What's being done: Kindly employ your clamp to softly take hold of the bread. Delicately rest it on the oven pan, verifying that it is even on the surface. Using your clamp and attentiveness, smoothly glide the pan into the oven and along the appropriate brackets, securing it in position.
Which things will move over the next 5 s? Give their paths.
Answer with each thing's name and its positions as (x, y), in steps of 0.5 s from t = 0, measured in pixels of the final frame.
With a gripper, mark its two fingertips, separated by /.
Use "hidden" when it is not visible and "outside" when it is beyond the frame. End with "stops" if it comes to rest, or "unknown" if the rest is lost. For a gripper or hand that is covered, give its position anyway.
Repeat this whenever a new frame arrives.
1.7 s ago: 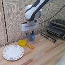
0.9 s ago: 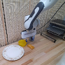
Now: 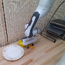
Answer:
orange bread roll: (31, 47) (30, 47) (30, 47) (29, 40) (31, 33) (33, 30) (34, 27) (36, 24) (39, 23) (44, 24) (49, 24)
gripper: (33, 45)/(29, 47) (33, 46)/(29, 48) (32, 46)/(29, 48) (32, 40)/(28, 41) (33, 33)/(30, 33) (35, 29)/(31, 29) (36, 26)/(32, 26) (37, 25)/(34, 24) (40, 24)/(38, 23) (45, 25)/(43, 24) (50, 25)/(48, 24)

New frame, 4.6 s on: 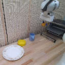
orange bread roll: (45, 24) (49, 25) (51, 25) (53, 27) (53, 29) stops
gripper: (46, 25)/(44, 24) (51, 25)/(48, 24) (53, 26)/(50, 25) (55, 28)/(53, 27) (56, 29)/(53, 28) (56, 28)/(52, 27) (58, 21)/(53, 20) (61, 17)/(56, 17) (62, 15)/(56, 15) (62, 13)/(55, 14) (60, 11)/(53, 13)

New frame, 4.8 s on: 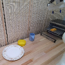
gripper: (61, 12)/(54, 13) (60, 10)/(53, 12) (59, 9)/(53, 12) (58, 9)/(52, 13) (55, 11)/(50, 15) (52, 15)/(48, 20) (50, 18)/(48, 23) (48, 23)/(46, 28) (49, 26)/(48, 31) (51, 29)/(50, 34) (53, 31)/(51, 35)

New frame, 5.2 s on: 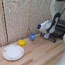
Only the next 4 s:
orange bread roll: (54, 30) hidden hidden hidden hidden hidden hidden hidden (57, 28)
grey ridged oven pan: (56, 30) (56, 30) (56, 30) (56, 30) (57, 29) (59, 29) (60, 28) stops
gripper: (53, 31)/(51, 36) (53, 32)/(52, 36) (53, 32)/(52, 33) (53, 32)/(52, 32) (54, 31)/(54, 31) (56, 31)/(56, 31) (58, 30)/(57, 31) (59, 30)/(57, 32) (59, 26)/(56, 30)

